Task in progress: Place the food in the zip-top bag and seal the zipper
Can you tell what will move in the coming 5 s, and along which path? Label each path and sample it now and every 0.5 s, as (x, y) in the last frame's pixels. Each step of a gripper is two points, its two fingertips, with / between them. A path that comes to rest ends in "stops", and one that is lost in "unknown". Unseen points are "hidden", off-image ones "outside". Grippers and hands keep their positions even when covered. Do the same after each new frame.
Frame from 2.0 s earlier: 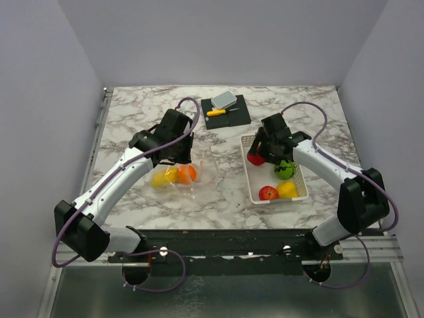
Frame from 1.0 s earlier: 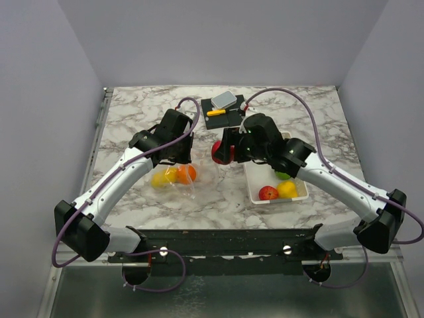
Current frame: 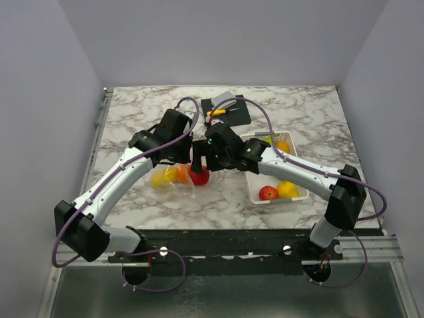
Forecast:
clear zip-top bag: (185, 174) (185, 174) (185, 174) (185, 174) (186, 173) (196, 165) (204, 162) (206, 164) (208, 164) (206, 148) (209, 161)
orange: (185, 174) (181, 174) (180, 174) (179, 174) (180, 173) (194, 168) (206, 166) (212, 166) (214, 167) (208, 151) (212, 163)
oblong yellow fruit: (164, 178) (161, 178) (161, 178) (161, 178) (162, 178) (180, 177) (197, 175) (203, 177) (203, 180) (198, 164) (204, 175)
robot's left gripper: (190, 159)/(190, 159) (190, 159)/(190, 159) (190, 159)/(190, 159) (190, 159)/(190, 159) (190, 159)/(190, 159) (189, 156)/(189, 156) (190, 155)/(190, 155) (193, 161)/(193, 161) (196, 164)/(196, 164) (197, 137)/(197, 137) (198, 153)/(198, 153)
robot's right gripper: (192, 169)/(211, 165) (201, 163)/(221, 160) (215, 175)/(230, 175) (211, 179)/(221, 181) (214, 180)/(214, 180) (217, 166)/(217, 166) (222, 156)/(222, 156) (227, 159)/(227, 159) (228, 163)/(228, 163) (228, 139)/(228, 139) (226, 152)/(226, 152)

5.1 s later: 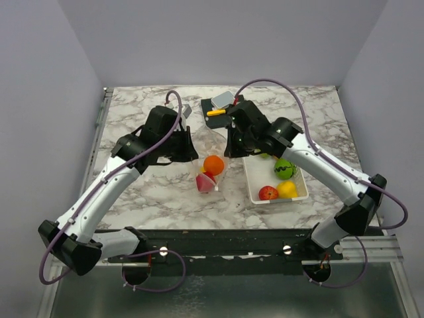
clear zip-top bag: (210, 163) (211, 162) (211, 159) (211, 159) (210, 159) (209, 159) (209, 159) (209, 144) (212, 151) (210, 153) (207, 154)
dark red apple: (205, 182) (206, 182) (205, 180) (205, 181) (204, 181) (203, 181) (202, 180) (201, 167) (206, 174) (204, 174) (201, 177)
orange: (213, 165) (215, 166) (215, 166) (214, 166) (214, 166) (213, 166) (213, 167) (212, 152) (218, 159) (214, 161) (207, 161)
oblong yellow fruit: (205, 177) (202, 184) (201, 182) (201, 181) (201, 181) (201, 181) (201, 181) (202, 163) (208, 175) (203, 178) (194, 176)
robot's left gripper: (199, 156)/(199, 156) (199, 160)/(203, 160) (196, 154)/(201, 154) (198, 148)/(204, 147) (200, 148)/(206, 147) (203, 149)/(208, 149) (205, 152)/(205, 152) (198, 138)/(198, 138) (196, 163)/(196, 163) (194, 130)/(194, 130) (196, 145)/(196, 145)
robot's right gripper: (227, 154)/(227, 154) (228, 157)/(228, 157) (225, 154)/(225, 154) (223, 155)/(223, 155) (221, 155)/(221, 155) (221, 156)/(221, 156) (221, 156)/(221, 156) (222, 142)/(222, 142) (223, 165)/(223, 165) (227, 132)/(227, 132) (228, 147)/(228, 147)

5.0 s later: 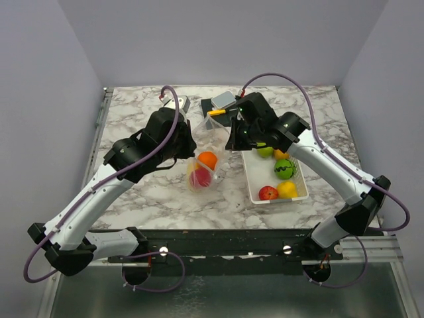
clear zip-top bag: (207, 154) (207, 164) (207, 164) (209, 164) (205, 163) (206, 165) stops
dark red apple: (201, 177) (200, 186) (199, 186) (196, 183) (190, 181) stops
red-orange apple: (268, 194) (268, 194) (268, 194) (268, 194) (268, 194) (268, 194) (268, 192) (265, 180) (255, 146) (234, 148) (215, 149)
orange: (207, 161) (210, 172) (211, 172) (210, 170) (203, 168) (207, 171) stops
oblong yellow fruit: (194, 176) (197, 184) (197, 184) (193, 180) (185, 177) (190, 178) (186, 179) stops
robot's left gripper: (196, 145)/(196, 145) (196, 154)/(196, 154) (196, 154)/(196, 154) (194, 145)/(194, 145) stops
robot's right gripper: (228, 148)/(228, 148) (223, 150)/(232, 149) (239, 143)/(254, 143) (250, 171)/(270, 171) (254, 184)/(277, 184) (257, 189)/(279, 190) (260, 193)/(278, 193) (260, 178)/(275, 179) (251, 140)/(266, 141) (222, 139)/(237, 137) (209, 149)/(224, 146)

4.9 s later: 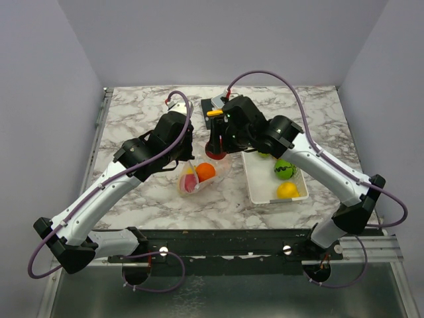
clear zip-top bag: (203, 166) (202, 167) (200, 170) (198, 170) (198, 170) (198, 170) (196, 167) (213, 158) (209, 170) stops
dark red apple: (189, 183) (190, 183) (190, 183) (189, 184) (188, 184) (187, 184) (183, 181) (216, 180) (206, 189) (202, 187) (201, 187)
red-orange apple: (216, 149) (209, 148) (205, 155) (208, 164) (210, 168) (211, 169) (206, 166) (220, 148) (204, 164) (199, 163) (197, 163)
orange: (205, 172) (203, 171) (198, 171) (196, 172) (196, 173) (196, 173) (193, 169) (229, 162) (217, 172) (210, 172) (208, 172)
oblong yellow fruit: (186, 180) (185, 181) (182, 184) (181, 184) (180, 184) (180, 184) (176, 178) (221, 178) (205, 182) (199, 186) (196, 187)
robot's left gripper: (192, 148)/(192, 148) (192, 148)/(192, 148) (192, 148)/(192, 148) (192, 148)/(192, 148) (193, 148)/(193, 148) (193, 148)/(193, 148) (192, 148)/(192, 148) (188, 150)/(188, 150) (189, 158)/(189, 158) (192, 153)/(192, 153) (192, 153)/(192, 153)
robot's right gripper: (210, 148)/(225, 146) (203, 149)/(218, 147) (192, 144)/(214, 142) (194, 140)/(215, 139) (217, 154)/(236, 153) (225, 168)/(238, 169) (227, 167)/(227, 167) (223, 142)/(223, 142) (229, 162)/(229, 162) (227, 161)/(228, 161) (235, 153)/(252, 154)

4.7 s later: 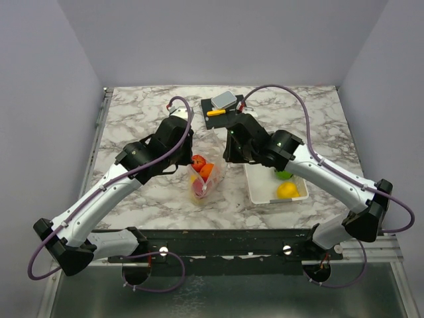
yellow lemon: (288, 191) (288, 191) (288, 191) (288, 191) (288, 191) (287, 191) (286, 190) (282, 179) (267, 164) (245, 154) (224, 143)
robot's right gripper: (225, 155)/(231, 155) (250, 154)/(269, 156) (266, 169)/(289, 172) (270, 177)/(295, 181) (272, 184)/(297, 187) (272, 188)/(296, 191) (276, 190)/(294, 191) (274, 178)/(291, 180) (267, 152)/(285, 155) (244, 142)/(261, 142) (218, 140)/(233, 138)

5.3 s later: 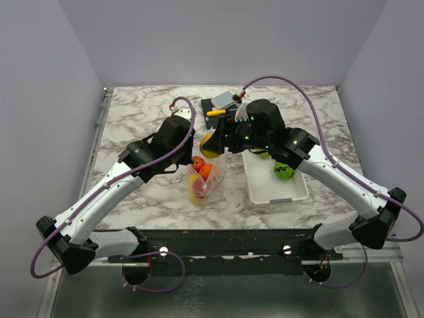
yellow lemon: (211, 145) (203, 160) (201, 164) (200, 166) stops
robot's right gripper: (206, 146)/(220, 144) (197, 160)/(211, 158) (192, 164)/(208, 161) (192, 160)/(210, 158) (213, 149)/(232, 147) (245, 155)/(268, 154) (264, 161)/(289, 161) (271, 161)/(295, 164) (272, 163)/(296, 165) (273, 167)/(295, 170) (275, 167)/(292, 169)

